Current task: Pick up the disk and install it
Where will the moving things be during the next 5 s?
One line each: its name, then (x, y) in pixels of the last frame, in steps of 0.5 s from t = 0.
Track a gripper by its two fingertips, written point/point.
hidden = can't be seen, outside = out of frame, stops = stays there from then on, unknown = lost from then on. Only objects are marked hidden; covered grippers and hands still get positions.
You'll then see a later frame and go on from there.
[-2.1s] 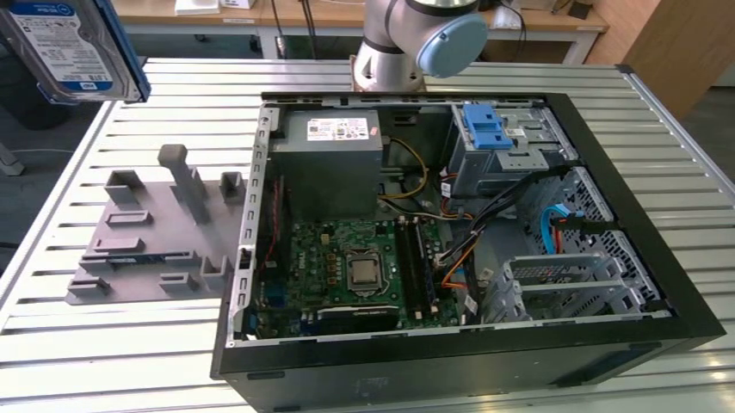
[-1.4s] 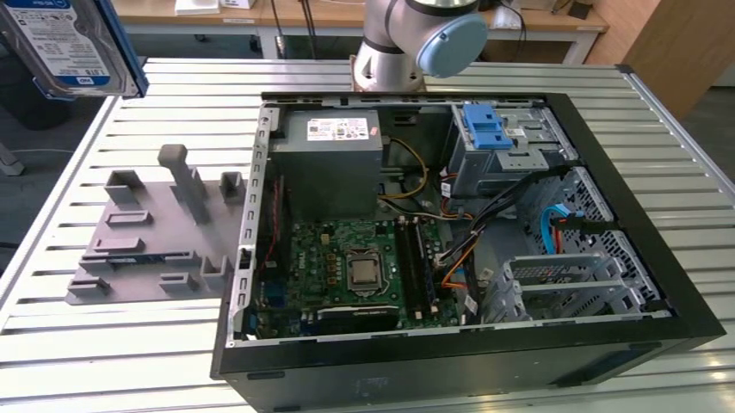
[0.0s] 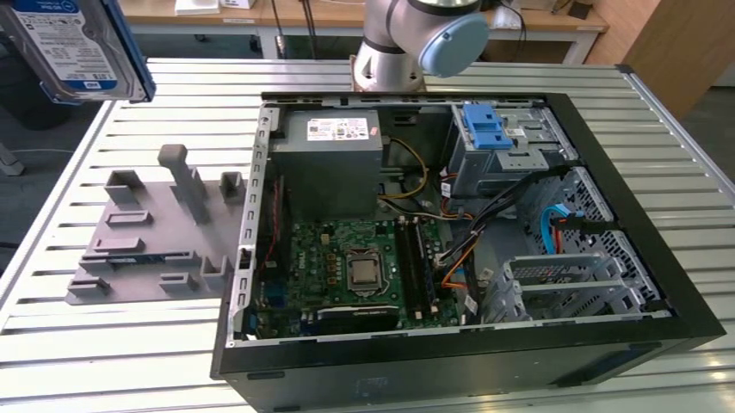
hard disk in blue caddy: (67, 33) (73, 33) (82, 33) (91, 33) (99, 33) (106, 33) (112, 33) (117, 33) (122, 33) (126, 33) (128, 33)
gripper: outside/(10, 5) outside/(18, 5) outside/(27, 5) outside/(38, 5) outside/(48, 6) outside/(56, 6) outside/(63, 6) outside/(68, 6) outside/(73, 6) outside/(77, 6) outside/(81, 6)

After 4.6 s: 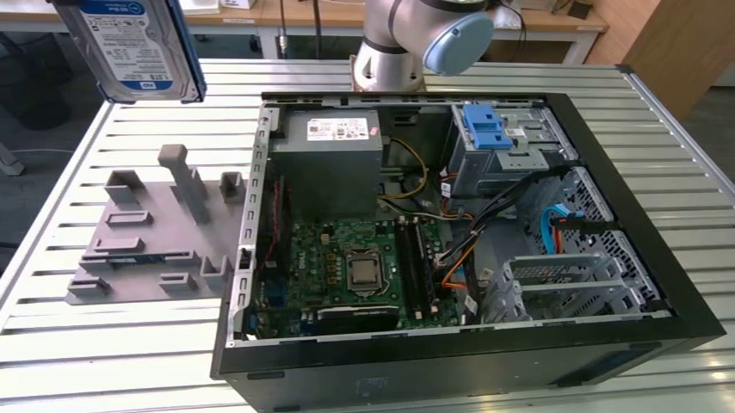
hard disk in blue caddy: (126, 33) (129, 33) (131, 33) (134, 33) (136, 33) (138, 33) (141, 33) (147, 33) (152, 34) (154, 36) (155, 40)
gripper: outside/(78, 6) outside/(82, 6) outside/(84, 6) outside/(87, 6) outside/(89, 6) outside/(91, 7) outside/(96, 7) outside/(102, 7) outside/(108, 7) outside/(109, 10) (118, 0)/(109, 14)

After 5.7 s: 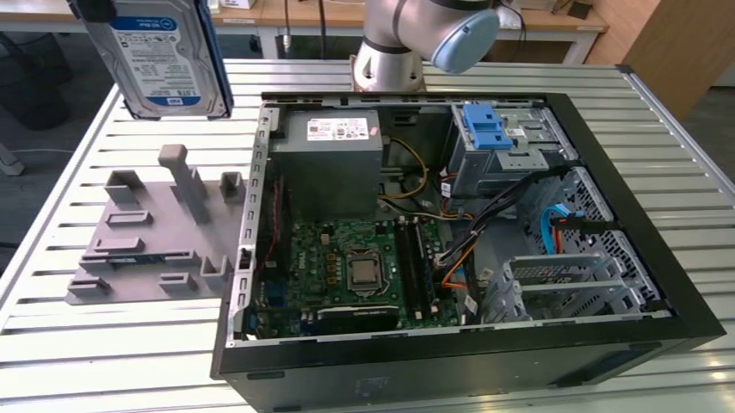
hard disk in blue caddy: (157, 49) (165, 52) (173, 54) (180, 56) (180, 56) (182, 56) (184, 56) (192, 58) (199, 60) (207, 62) (215, 65)
gripper: (118, 8)/(108, 23) (123, 12)/(113, 27) (135, 14)/(126, 29) (141, 14)/(132, 29) (141, 14)/(132, 29) (141, 14)/(132, 29) (143, 14)/(135, 29) (153, 15)/(145, 30) (167, 15)/(159, 30) (182, 15)/(176, 30) (182, 21)/(175, 36)

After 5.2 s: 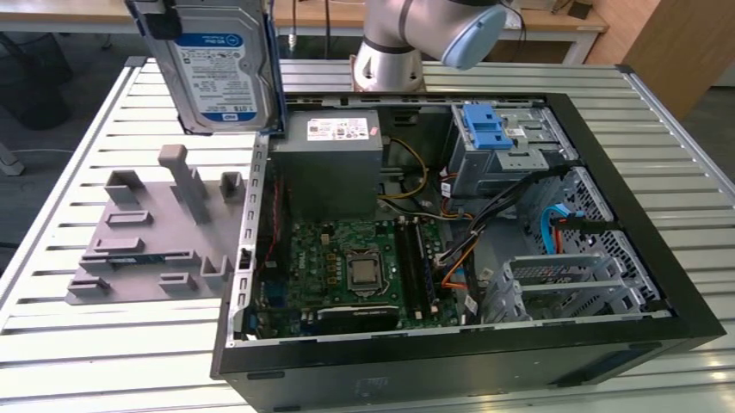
hard disk in blue caddy: (218, 65) (225, 70) (232, 74) (243, 75) (251, 76) (251, 76) (254, 76) (257, 76) (264, 77) (266, 86) (270, 96)
gripper: (180, 24)/(173, 40) (180, 29)/(173, 45) (193, 31)/(187, 47) (212, 32)/(206, 49) (213, 33)/(208, 49) (214, 33)/(208, 49) (214, 33)/(209, 49) (222, 33)/(218, 49) (228, 34)/(224, 51) (226, 43)/(221, 60) (228, 50)/(223, 68)

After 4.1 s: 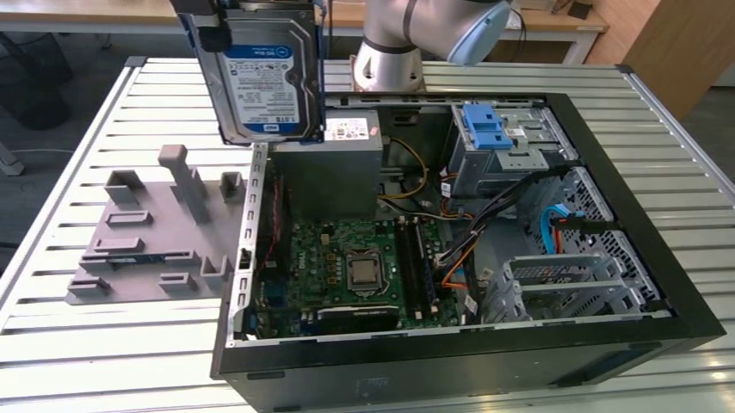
hard disk in blue caddy: (265, 77) (266, 88) (273, 96) (289, 99) (305, 102) (321, 105) (336, 108) (351, 116) (365, 125) (375, 128) (385, 131)
gripper: (228, 35)/(223, 52) (226, 45)/(221, 62) (231, 51)/(227, 69) (255, 52)/(252, 70) (281, 54)/(280, 72) (301, 56)/(301, 74) (303, 65)/(303, 84) (305, 78)/(304, 98) (325, 81)/(326, 102) (350, 84)/(352, 104) (354, 84)/(356, 105)

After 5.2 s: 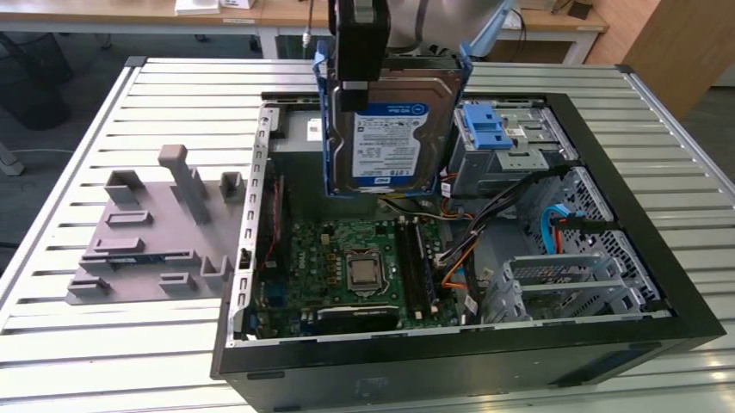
hard disk in blue caddy: (389, 132) (393, 143) (401, 153) (423, 157) (433, 165) (442, 170) (453, 171) (455, 171) (455, 171) (458, 177) (461, 185)
gripper: (354, 87)/(356, 108) (356, 101)/(358, 123) (365, 108)/(367, 131) (388, 111)/(392, 134) (391, 121)/(396, 146) (402, 124)/(407, 149) (415, 125)/(421, 149) (415, 125)/(421, 149) (415, 125)/(421, 149) (415, 125)/(421, 150) (418, 136)/(424, 162)

